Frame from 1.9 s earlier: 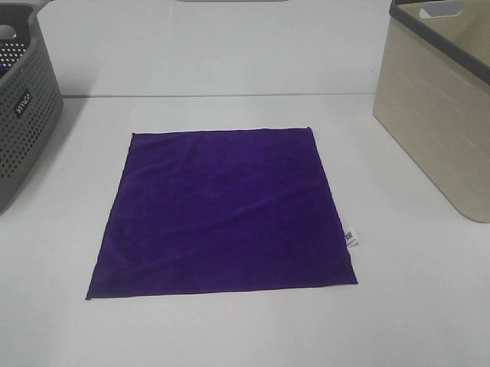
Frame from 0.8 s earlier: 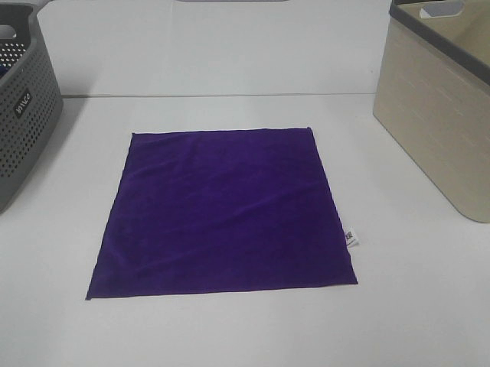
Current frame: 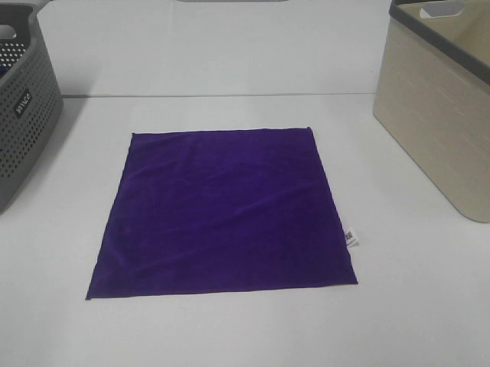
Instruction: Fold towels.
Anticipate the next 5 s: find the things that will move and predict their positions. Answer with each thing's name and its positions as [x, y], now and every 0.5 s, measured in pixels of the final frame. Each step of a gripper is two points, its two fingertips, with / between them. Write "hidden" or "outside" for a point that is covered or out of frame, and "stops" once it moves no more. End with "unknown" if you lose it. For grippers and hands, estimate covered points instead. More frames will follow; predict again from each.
left gripper: outside outside outside outside outside [49, 264]/[0, 280] [61, 260]/[10, 276] [76, 267]/[28, 284] [85, 277]/[41, 293] stops
right gripper: outside outside outside outside outside [339, 177]/[381, 188] [347, 201]/[388, 215] [348, 229]/[387, 245] [345, 243]/[382, 263] [343, 242]/[380, 262] [342, 240]/[380, 262]

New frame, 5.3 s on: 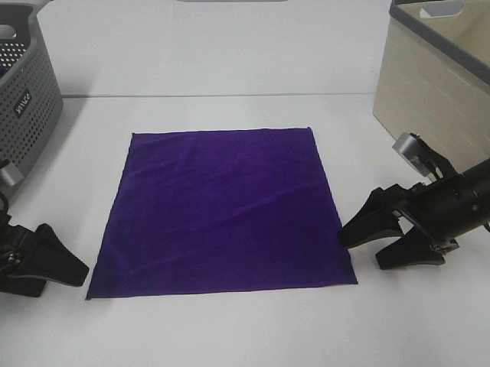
purple towel: [224, 215] [228, 216] [233, 218] [229, 209] [227, 168] [225, 160] [224, 155] [224, 156] [224, 156] [225, 156] [239, 152]
left gripper: [85, 277]/[41, 291] [120, 281]/[95, 289] [155, 285]/[149, 287] [144, 266]/[137, 268] [162, 173]/[155, 177] [175, 146]/[168, 149] [176, 133]/[161, 138] [155, 141]/[125, 149] [143, 147]/[103, 160] [159, 148]/[125, 168] [201, 143]/[164, 156]
right gripper: [341, 239]/[380, 262] [332, 251]/[355, 264] [323, 263]/[330, 266] [322, 259]/[329, 262] [309, 149]/[315, 152] [296, 131]/[303, 134] [287, 118]/[301, 120] [286, 111]/[315, 113] [286, 108]/[327, 109] [292, 113]/[334, 114] [294, 108]/[337, 109]

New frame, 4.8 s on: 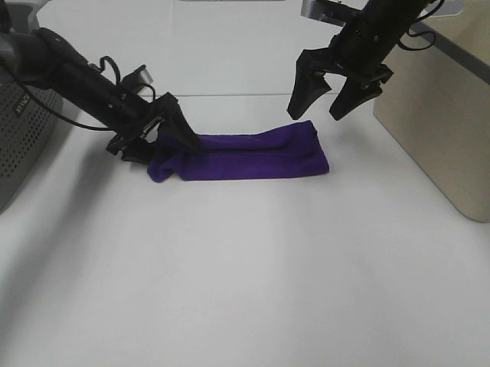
purple towel: [240, 154] [237, 151] [234, 148] [233, 145] [237, 146] [242, 147] [244, 148] stops
left gripper: [200, 148]/[157, 162] [204, 136]/[174, 148] [207, 125]/[190, 133] [208, 113]/[199, 117] [196, 94]/[174, 94] [183, 75]/[150, 71] [164, 62]/[122, 56] [158, 62]/[116, 56] stops
right gripper: [293, 116]/[335, 117] [295, 95]/[339, 98] [298, 74]/[344, 78] [300, 54]/[347, 59] [304, 38]/[349, 41] [307, 23]/[352, 23] [280, 42]/[309, 42] [234, 109]/[240, 113] [245, 139]/[252, 143] [267, 158]/[273, 162] [263, 113]/[269, 117]

